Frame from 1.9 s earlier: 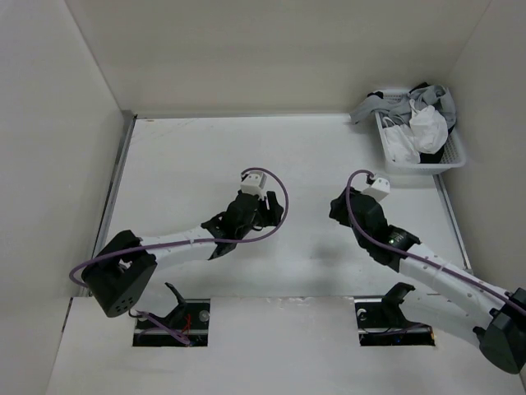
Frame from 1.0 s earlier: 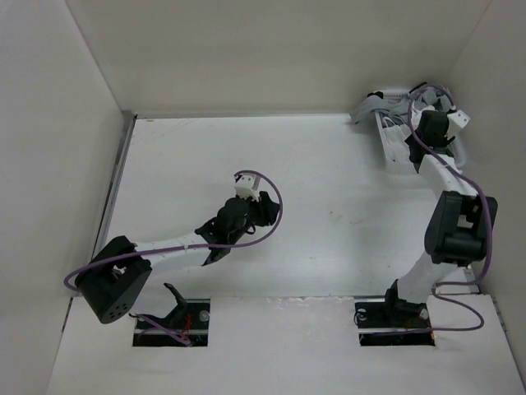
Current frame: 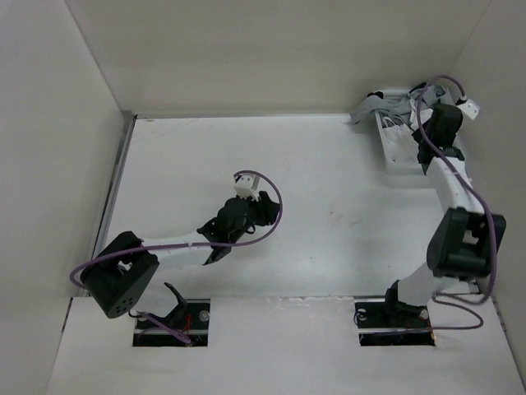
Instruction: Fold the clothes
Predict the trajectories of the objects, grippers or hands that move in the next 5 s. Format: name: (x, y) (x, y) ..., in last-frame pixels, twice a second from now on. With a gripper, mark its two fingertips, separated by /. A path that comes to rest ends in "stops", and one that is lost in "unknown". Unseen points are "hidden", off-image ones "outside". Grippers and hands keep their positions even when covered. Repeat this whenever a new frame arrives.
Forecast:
white tank top: (413, 137) (343, 176) (320, 188) (303, 198) (305, 199) (307, 199) (308, 200) (309, 202) (309, 202) (309, 202) (287, 203)
robot's left gripper: (270, 202)/(280, 204) (244, 183)/(252, 182) (214, 188)/(222, 185) (235, 212)/(242, 210) (263, 211)/(269, 211) (260, 210)/(267, 210) (262, 212)/(269, 212) (275, 214)/(282, 216) (271, 216)/(276, 217) (275, 215)/(277, 215) (246, 165)/(248, 165)
robot's right gripper: (424, 130)/(424, 130) (370, 118)/(370, 118) (303, 137)/(305, 137) (289, 182)/(289, 182) (282, 248)/(289, 248) (284, 254)/(286, 254) (293, 255)/(293, 255) (305, 252)/(305, 252) (306, 252)/(306, 252) (308, 245)/(308, 245) (327, 208)/(327, 208)

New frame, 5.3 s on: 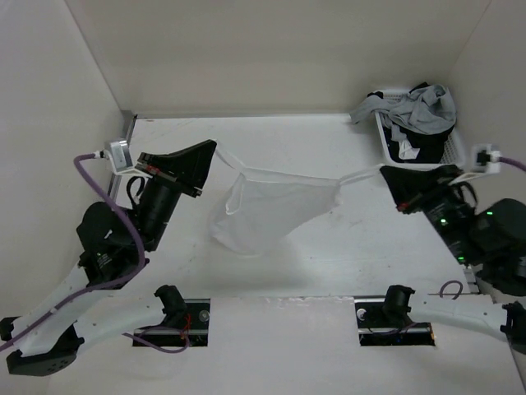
white tank top: (270, 204) (282, 225) (271, 209) (274, 178) (275, 181) (272, 194) (270, 188) (270, 179) (270, 179) (270, 179) (275, 189)
robot's left gripper: (214, 140)/(215, 140) (202, 130)/(204, 130) (222, 137)/(223, 136) (225, 117)/(226, 117) (169, 95)/(170, 95) (203, 99)/(205, 98) (214, 113)/(221, 110) (216, 198)/(224, 195) (222, 211)/(229, 209) (225, 214)/(228, 213) (219, 207)/(221, 206)
robot's right gripper: (382, 164)/(382, 164) (359, 155)/(359, 155) (320, 129)/(320, 129) (324, 123)/(324, 123) (383, 113)/(383, 113) (338, 99)/(338, 99) (314, 110)/(319, 111) (315, 158)/(315, 158) (320, 194)/(328, 197) (316, 205)/(319, 206) (317, 202)/(317, 202)

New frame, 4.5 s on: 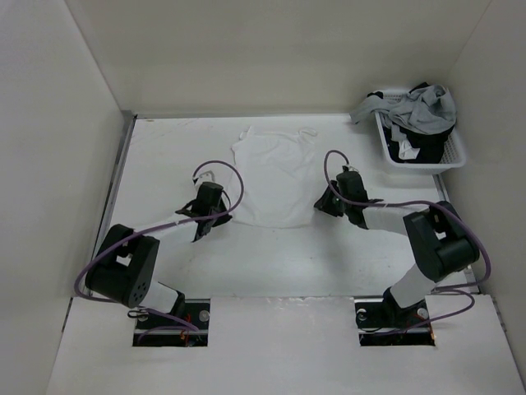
white tank top: (270, 179) (276, 190) (279, 196) (277, 195) (276, 194) (276, 194) (270, 195) (265, 201) (266, 163) (268, 174) (265, 231)
robot's left gripper: (225, 214)/(228, 213) (219, 205)/(220, 205) (217, 205)/(219, 204) (217, 206)/(219, 206) (216, 216)/(218, 215) (217, 217)/(219, 216) (209, 180)/(211, 180) (186, 144)/(188, 143) (196, 122)/(197, 121) (205, 175)/(207, 174) (210, 229)/(211, 228)
robot's right gripper: (316, 205)/(318, 206) (317, 203)/(317, 203) (313, 217)/(323, 220) (312, 200)/(320, 203) (312, 238)/(319, 241) (310, 239)/(310, 239) (325, 204)/(325, 204) (356, 168)/(356, 168) (330, 126)/(330, 126) (329, 180)/(329, 180) (313, 259)/(313, 259)

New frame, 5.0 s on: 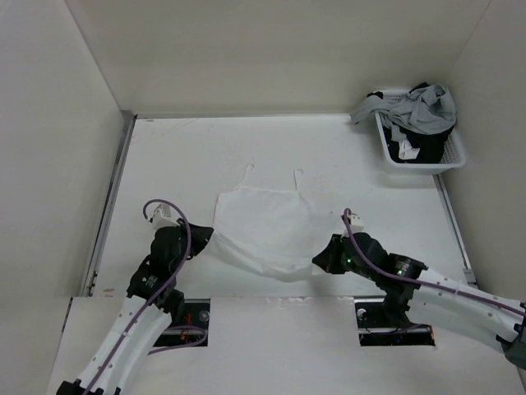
white tank top: (265, 231) (264, 220) (266, 205) (267, 193) (267, 193) (267, 193) (267, 193) (267, 192) (258, 225) (266, 216) (271, 212)
robot's left gripper: (210, 229)/(211, 228) (209, 198)/(210, 197) (213, 159)/(214, 158) (203, 184)/(207, 179) (211, 219)/(217, 213) (213, 216)/(215, 214) (213, 214)/(214, 213) (213, 207)/(214, 206) (190, 185)/(191, 184) (208, 191)/(210, 190) (218, 185)/(219, 184)
robot's right gripper: (313, 259)/(313, 259) (320, 210)/(320, 210) (320, 162)/(320, 162) (322, 181)/(322, 181) (320, 220)/(324, 222) (318, 224)/(325, 227) (311, 221)/(315, 223) (313, 217)/(313, 217) (327, 216)/(327, 216) (327, 201)/(327, 201) (325, 198)/(325, 198)

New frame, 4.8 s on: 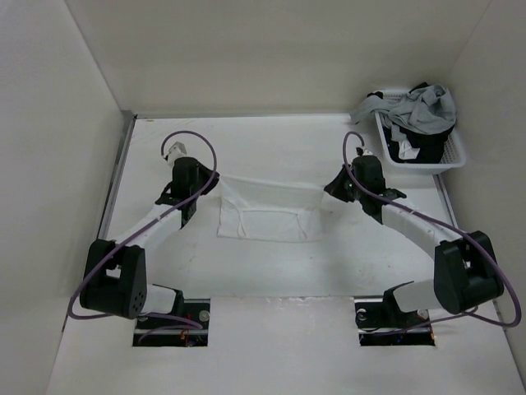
white tank top: (270, 210) (272, 217) (273, 224) (274, 225) (275, 225) (275, 225) (275, 225) (275, 225) (294, 224) (287, 224) (282, 223)
robot's left gripper: (217, 174)/(218, 173) (213, 206)/(214, 205) (214, 227)/(216, 225) (220, 215)/(223, 213) (231, 207)/(233, 204) (223, 205)/(225, 203) (225, 196)/(228, 194) (227, 198)/(230, 197) (242, 204)/(245, 203) (242, 202)/(245, 201) (226, 203)/(229, 201)
robot's right gripper: (325, 188)/(325, 188) (323, 224)/(323, 224) (324, 241)/(324, 241) (320, 227)/(320, 227) (313, 217)/(313, 217) (323, 220)/(327, 223) (329, 228)/(338, 235) (323, 232)/(323, 232) (342, 215)/(342, 215) (304, 209)/(304, 209) (265, 214)/(271, 214)

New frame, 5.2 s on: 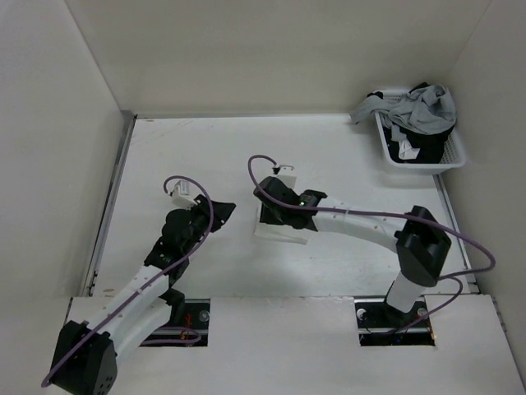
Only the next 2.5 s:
robot's left gripper: (231, 206)/(234, 204) (268, 212)/(270, 211) (259, 226)/(261, 225) (246, 218)/(253, 216) (207, 215)/(219, 210) (206, 225)/(218, 220)
robot's right gripper: (263, 214)/(270, 214) (275, 199)/(275, 199) (268, 202)/(268, 202) (267, 183)/(267, 183) (326, 178)/(337, 183) (342, 183)/(353, 190)

